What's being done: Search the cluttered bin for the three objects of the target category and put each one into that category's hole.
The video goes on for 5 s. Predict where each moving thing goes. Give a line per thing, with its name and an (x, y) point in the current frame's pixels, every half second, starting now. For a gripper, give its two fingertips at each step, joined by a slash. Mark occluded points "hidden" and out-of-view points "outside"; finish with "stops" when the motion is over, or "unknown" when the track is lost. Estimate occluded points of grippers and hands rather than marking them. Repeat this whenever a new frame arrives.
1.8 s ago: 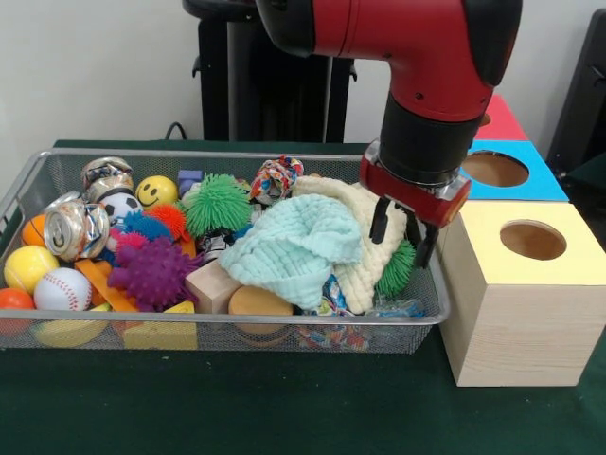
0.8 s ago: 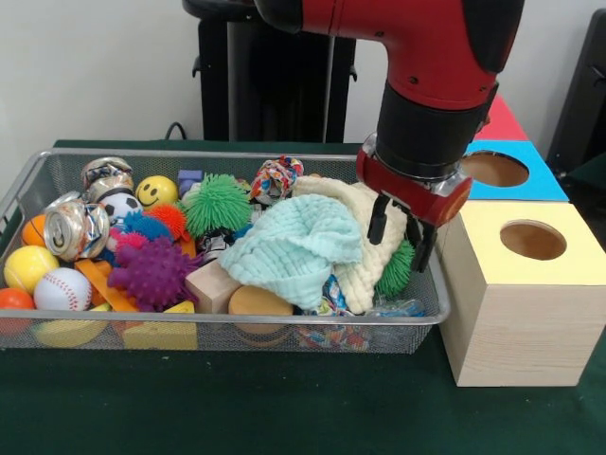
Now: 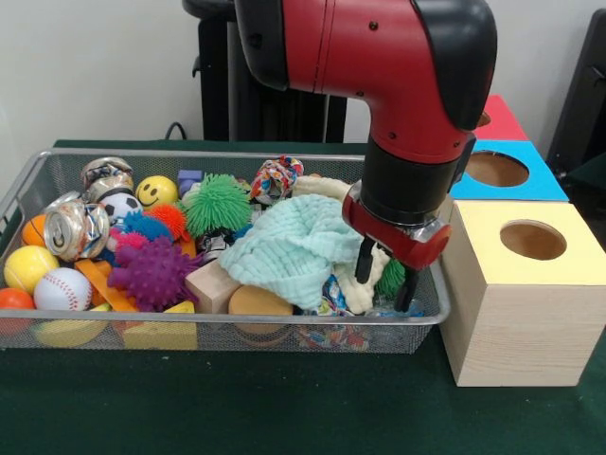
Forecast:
gripper: (386, 300)/(357, 280) (402, 305)/(373, 285) (408, 310)/(379, 289) (404, 320)/(376, 299) (402, 327)/(374, 306) (402, 327)/(374, 307) (401, 327)/(374, 306) (401, 327)/(374, 307) (401, 327)/(374, 307) (393, 323)/(382, 315) (393, 323)/(381, 315)

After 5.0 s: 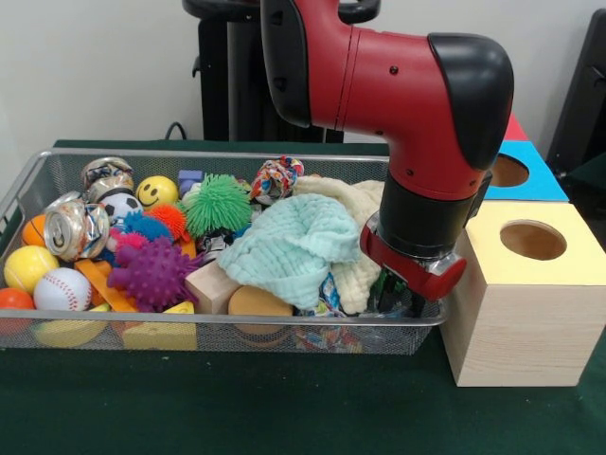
crushed clear plastic bottle with blue label: (387, 325) (386, 323) (384, 314) (389, 298) (391, 287) (395, 272) (395, 259) (394, 247) (401, 216) (409, 185) (421, 177)
gripper: (393, 323)/(381, 315) (392, 321)/(381, 312) (394, 307)/(382, 299) (400, 289)/(388, 281) (406, 275)/(394, 267) (412, 260)/(399, 252) (410, 243)/(397, 235) (410, 231)/(397, 223) (418, 198)/(404, 190) (425, 167)/(412, 160) (431, 151)/(421, 145)

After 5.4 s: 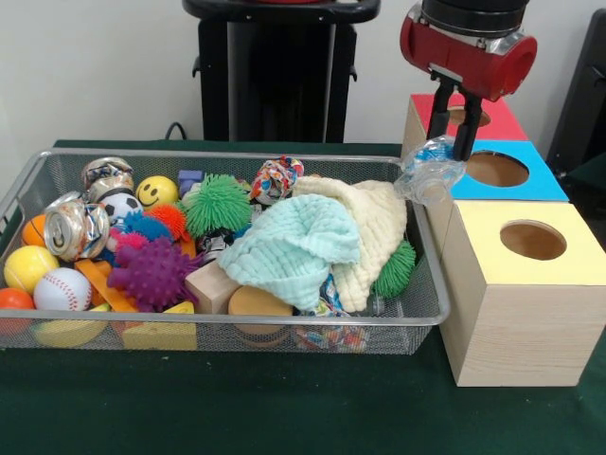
crushed clear plastic bottle with blue label: (430, 171) (440, 168) (459, 162) (468, 137) (456, 108) (446, 105) (458, 119) (467, 128) (479, 130) (491, 132) (494, 135)
gripper: (440, 149)/(430, 144) (449, 148)/(440, 143) (467, 145)/(459, 140) (479, 115)/(470, 111) (465, 82)/(457, 79) (453, 83)/(445, 80) (467, 99)/(459, 95) (474, 109)/(466, 105) (481, 112)/(473, 108) (501, 110)/(493, 107) (500, 115)/(492, 112)

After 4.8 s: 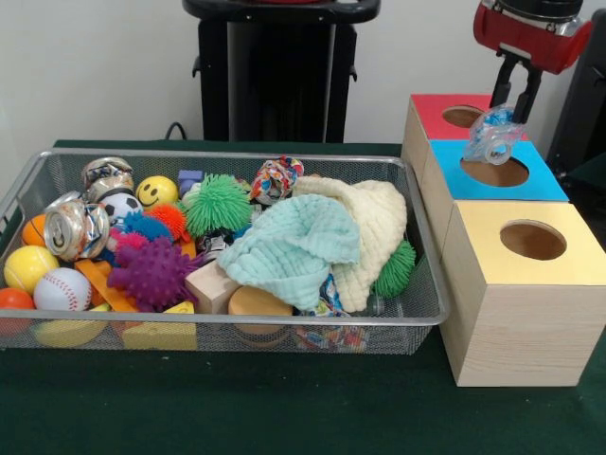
crushed clear plastic bottle with blue label: (494, 135) (493, 135) (493, 135) (492, 135) (489, 134) (558, 173) (561, 175) (555, 175) stops
gripper: (500, 115)/(492, 112) (500, 115)/(492, 111) (500, 114)/(493, 111) (499, 114)/(491, 111) (500, 116)/(481, 107) (505, 119)/(472, 104) (503, 121)/(471, 106) (501, 125)/(469, 109) (505, 125)/(473, 109) (522, 129)/(489, 114) (555, 141)/(519, 126)

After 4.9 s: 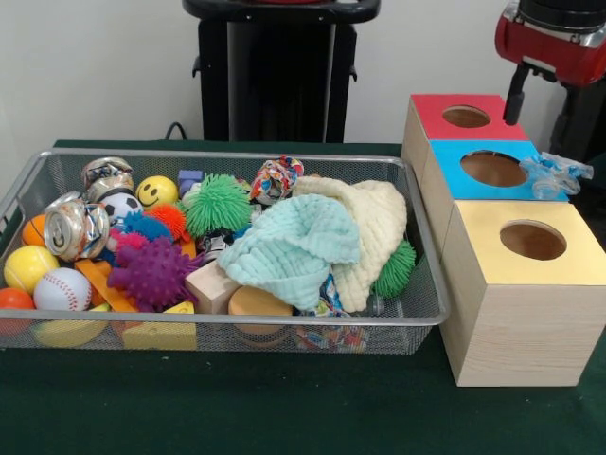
gripper: (541, 137)/(506, 122) (570, 145)/(532, 130) (580, 152)/(541, 137) (573, 163)/(535, 148) (564, 172)/(526, 156) (561, 180)/(523, 163) (559, 181)/(523, 164) (561, 178)/(524, 161) (546, 169)/(510, 152) (505, 166)/(473, 148) (507, 164)/(475, 146)

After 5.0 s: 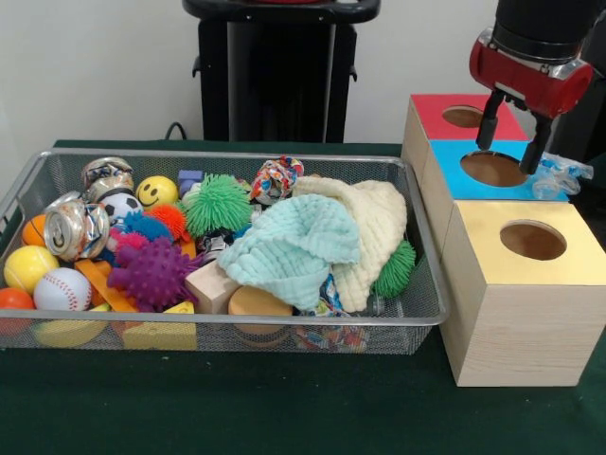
gripper: (507, 164)/(475, 146) (532, 160)/(499, 143) (546, 163)/(512, 147) (547, 168)/(514, 152) (549, 174)/(514, 158) (540, 172)/(522, 164) (531, 168)/(531, 168) (532, 169)/(532, 169) (532, 169)/(532, 169) (529, 169)/(529, 169) (504, 170)/(504, 170)

